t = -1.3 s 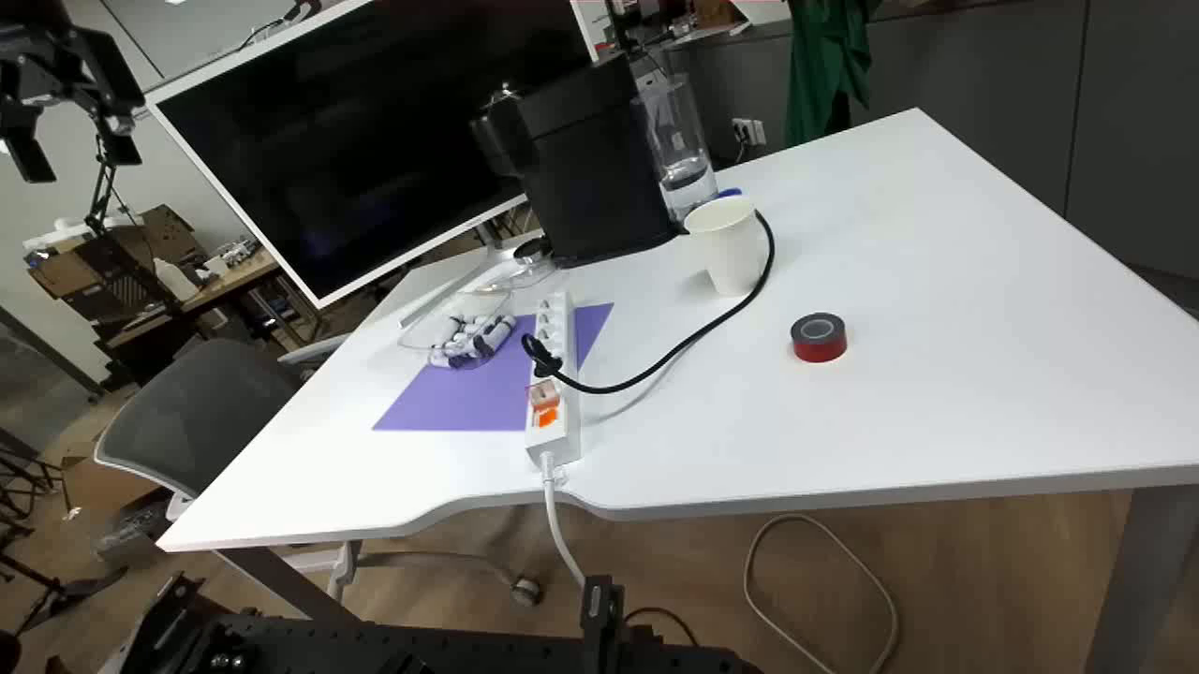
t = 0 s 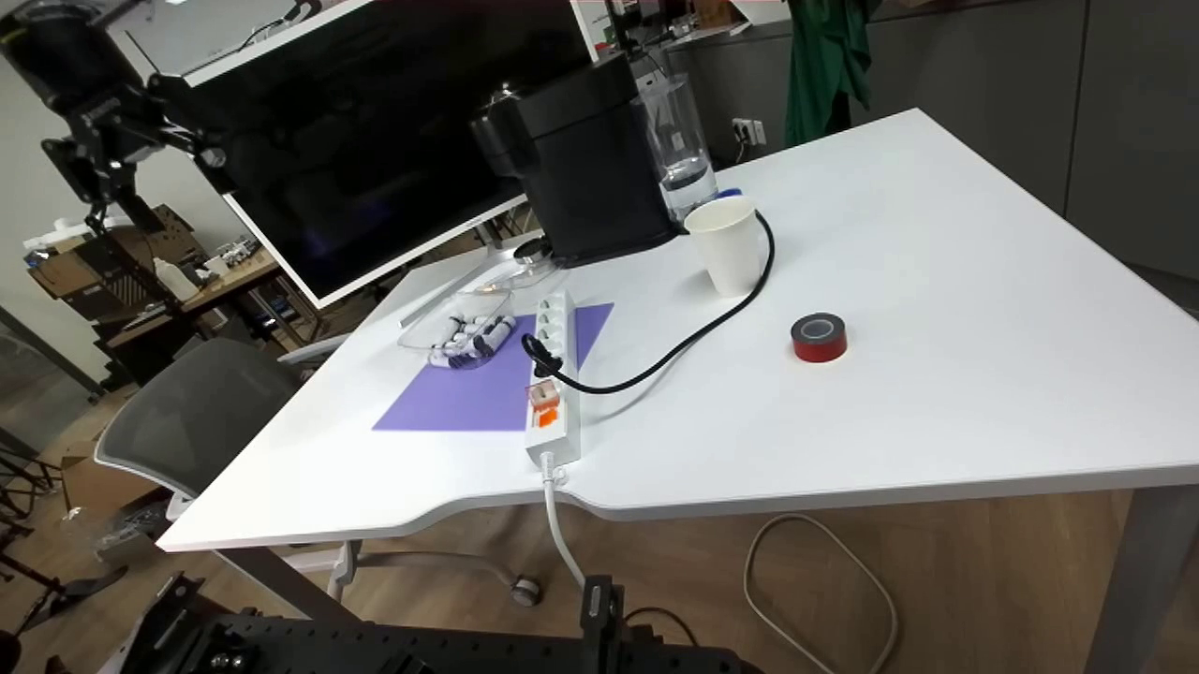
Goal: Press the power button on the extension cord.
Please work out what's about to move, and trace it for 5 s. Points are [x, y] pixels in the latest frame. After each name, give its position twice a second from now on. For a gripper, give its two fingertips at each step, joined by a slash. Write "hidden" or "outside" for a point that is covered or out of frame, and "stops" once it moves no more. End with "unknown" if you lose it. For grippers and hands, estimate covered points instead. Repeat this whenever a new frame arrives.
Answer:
gripper: [229, 195]/[161, 232] [352, 264]/[290, 305] [362, 280]/[299, 320] [421, 309]/[372, 338] [475, 379]/[456, 384] [489, 395]/[488, 395] [499, 404]/[498, 404] [525, 398]/[525, 399] [535, 408]/[535, 408] [542, 414]/[541, 415] [550, 420]/[549, 420]

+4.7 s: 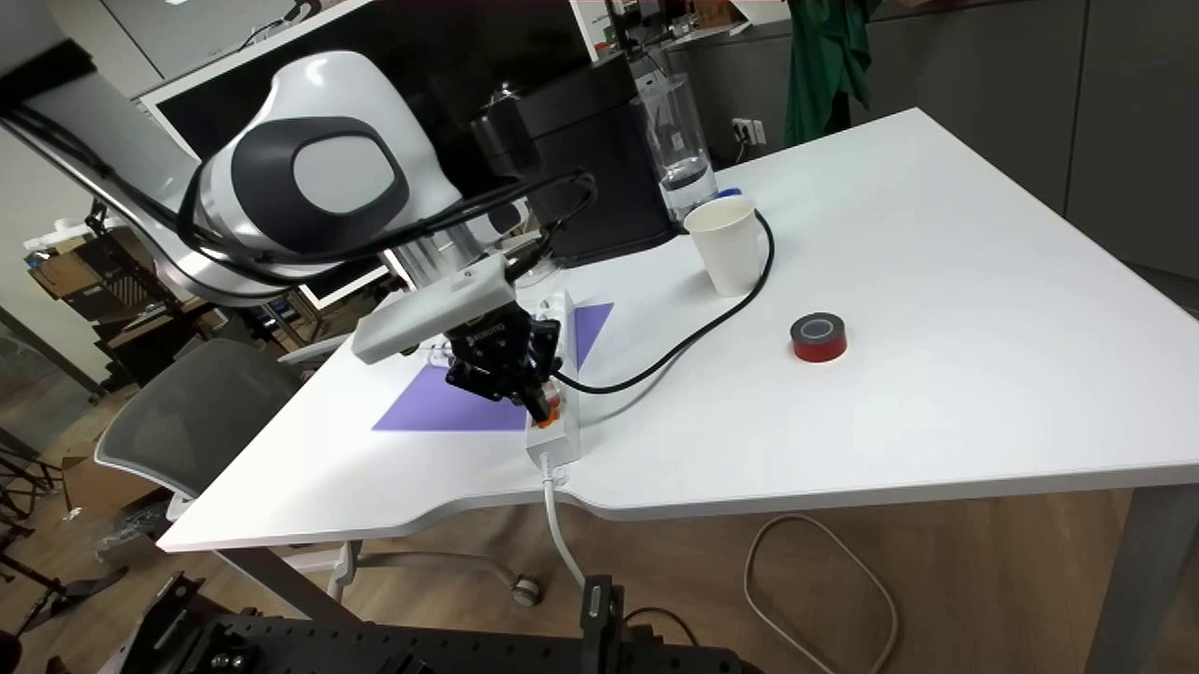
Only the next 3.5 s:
gripper: [546, 417]/[546, 417] [551, 418]/[550, 418] [552, 415]/[551, 415] [553, 416]/[552, 416] [553, 418]/[552, 418] [551, 418]/[550, 418] [528, 377]/[517, 379] [515, 310]/[464, 328]

